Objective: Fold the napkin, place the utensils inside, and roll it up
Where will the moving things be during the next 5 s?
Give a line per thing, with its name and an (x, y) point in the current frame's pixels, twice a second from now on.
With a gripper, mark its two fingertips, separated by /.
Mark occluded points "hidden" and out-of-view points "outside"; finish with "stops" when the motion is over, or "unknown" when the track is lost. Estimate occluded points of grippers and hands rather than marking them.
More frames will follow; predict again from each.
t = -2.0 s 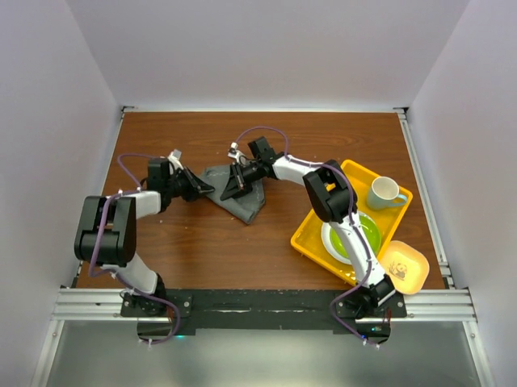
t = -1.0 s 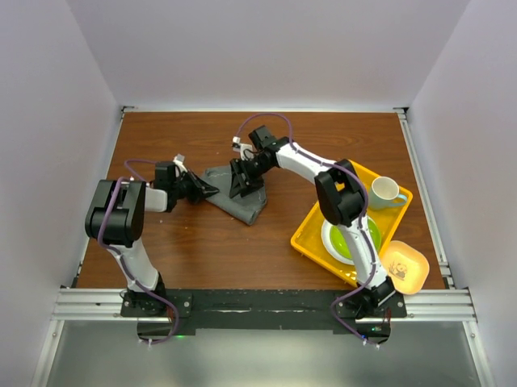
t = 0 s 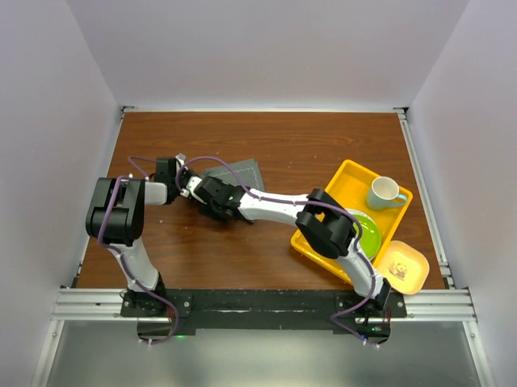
gray cloth napkin: (236, 189) (234, 188) (233, 193) (239, 197) (240, 198) (240, 198) (239, 198) (238, 197) (238, 196) (239, 193) (243, 196)
robot's left gripper: (217, 191)/(217, 191) (214, 188)/(215, 187) (199, 170)/(202, 168) (224, 185)/(225, 183) (224, 191)/(225, 190) (225, 191)/(225, 190) (225, 191)/(226, 191) (225, 192)/(225, 191) (219, 188)/(221, 185) (206, 170)/(209, 167) (227, 181)/(228, 179)
robot's right gripper: (224, 211)/(233, 193) (224, 202)/(225, 201) (222, 204)/(223, 203) (226, 208)/(227, 208) (231, 206)/(238, 205) (250, 218)/(257, 213) (228, 208)/(240, 194) (221, 213)/(231, 198) (225, 208)/(228, 204) (229, 200)/(232, 200) (231, 202)/(233, 203)

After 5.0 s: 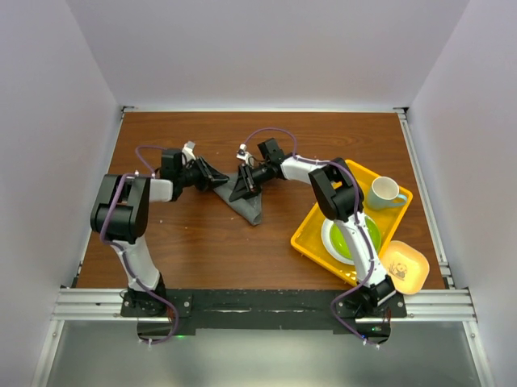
gray cloth napkin: (243, 196) (243, 197) (243, 197) (244, 196) (237, 199) (225, 196) (218, 197) (223, 199) (226, 200) stops
robot's left gripper: (227, 180)/(228, 178) (227, 184)/(229, 182) (228, 184)/(229, 182) (228, 184)/(229, 183) (228, 184)/(229, 183) (222, 182)/(225, 177) (207, 169)/(215, 159) (211, 170)/(216, 162) (206, 179)/(213, 172) (213, 183)/(217, 177) (214, 188)/(219, 182)
robot's right gripper: (230, 202)/(233, 203) (234, 197)/(242, 198) (246, 216)/(256, 211) (239, 207)/(251, 194) (227, 210)/(238, 193) (232, 198)/(234, 196) (228, 194)/(230, 193) (228, 199)/(230, 198) (227, 199)/(229, 198) (224, 200)/(230, 198) (227, 200)/(242, 190)

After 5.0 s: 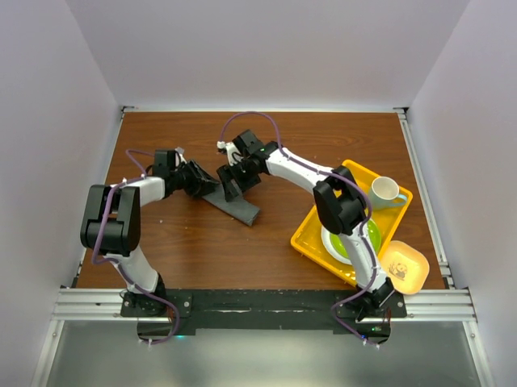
robot's left gripper: (214, 188)/(219, 182) (215, 187)/(219, 181) (215, 187)/(220, 181) (207, 182)/(213, 174) (193, 169)/(199, 160) (217, 173)/(222, 167) (215, 180)/(220, 173) (211, 185)/(217, 179) (209, 187)/(216, 180) (205, 183)/(212, 175) (199, 185)/(206, 176)
robot's right gripper: (226, 200)/(241, 191) (219, 211)/(232, 191) (221, 212)/(234, 193) (218, 201)/(224, 194) (226, 198)/(230, 195) (228, 196)/(233, 196) (226, 195)/(236, 195) (233, 195)/(247, 189) (220, 203)/(236, 186) (222, 205)/(236, 185) (224, 200)/(235, 185)

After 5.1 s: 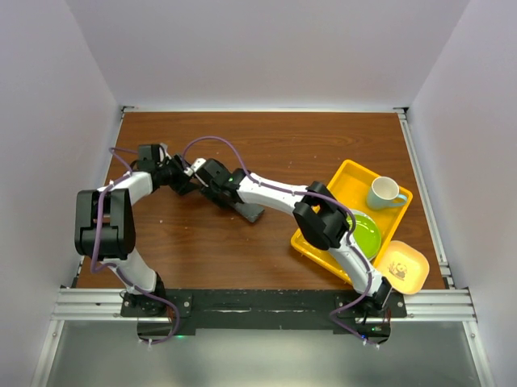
gray cloth napkin: (231, 200) (234, 195) (243, 190) (248, 190) stops
robot's left gripper: (198, 185)/(205, 176) (199, 182)/(205, 172) (222, 175)/(227, 167) (230, 178)/(235, 170) (229, 182)/(235, 174) (230, 177)/(236, 169) (235, 167)/(239, 161) (233, 163)/(238, 156) (213, 154)/(220, 143) (202, 167)/(210, 155) (203, 170)/(210, 157)
robot's right gripper: (224, 198)/(233, 186) (227, 192)/(230, 189) (239, 190)/(241, 191) (242, 189)/(244, 190) (241, 184)/(249, 187) (251, 180)/(264, 178) (254, 199)/(256, 198) (252, 202)/(264, 198) (237, 190)/(254, 173) (242, 194)/(257, 177) (241, 200)/(257, 183)

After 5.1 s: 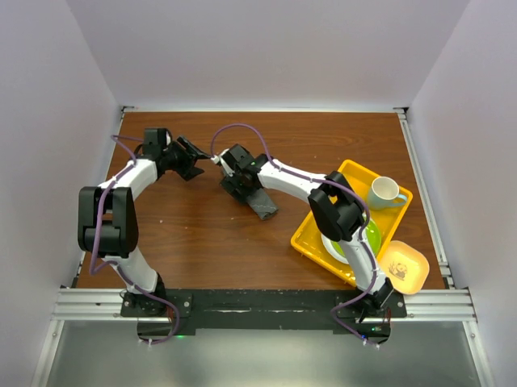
gray cloth napkin: (250, 191) (249, 191) (247, 193) (249, 195) (250, 196) (251, 197) (250, 197) (249, 198) (247, 196) (247, 196) (245, 200)
robot's left gripper: (203, 170)/(210, 157) (206, 173)/(213, 161) (226, 170)/(231, 160) (240, 175)/(244, 167) (239, 176)/(243, 169) (237, 172)/(242, 163) (214, 162)/(220, 149) (208, 169)/(213, 156) (205, 169)/(211, 156) (220, 163)/(224, 151) (238, 163)/(241, 152)
robot's right gripper: (242, 199)/(256, 183) (242, 196)/(247, 192) (240, 198)/(244, 198) (242, 197)/(246, 199) (250, 196)/(263, 194) (256, 205)/(273, 193) (238, 200)/(254, 183) (243, 201)/(254, 188) (240, 197)/(244, 193) (241, 198)/(245, 198) (237, 195)/(239, 196)

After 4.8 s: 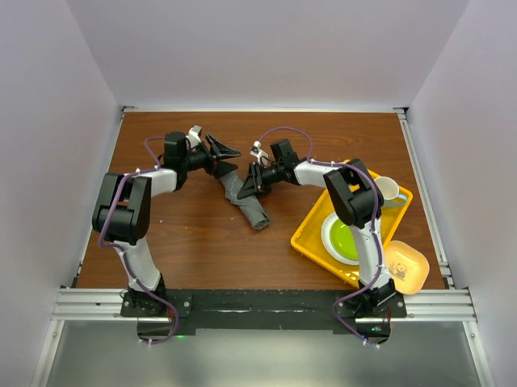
gray cloth napkin: (244, 198) (245, 202) (249, 204) (250, 206) stops
robot's left gripper: (236, 166)/(240, 154) (239, 163)/(242, 152) (243, 171)/(247, 161) (241, 179)/(246, 169) (239, 181)/(245, 172) (239, 181)/(245, 172) (240, 175)/(245, 166) (238, 168)/(244, 158) (221, 160)/(229, 152) (213, 175)/(223, 166) (214, 179)/(223, 170)
robot's right gripper: (238, 197)/(241, 199) (241, 202)/(243, 203) (246, 204)/(249, 205) (244, 206)/(250, 205) (244, 201)/(255, 199) (247, 200)/(250, 199) (252, 208)/(253, 207) (252, 213)/(259, 211) (245, 189)/(263, 182) (242, 198)/(258, 190) (241, 202)/(254, 197)

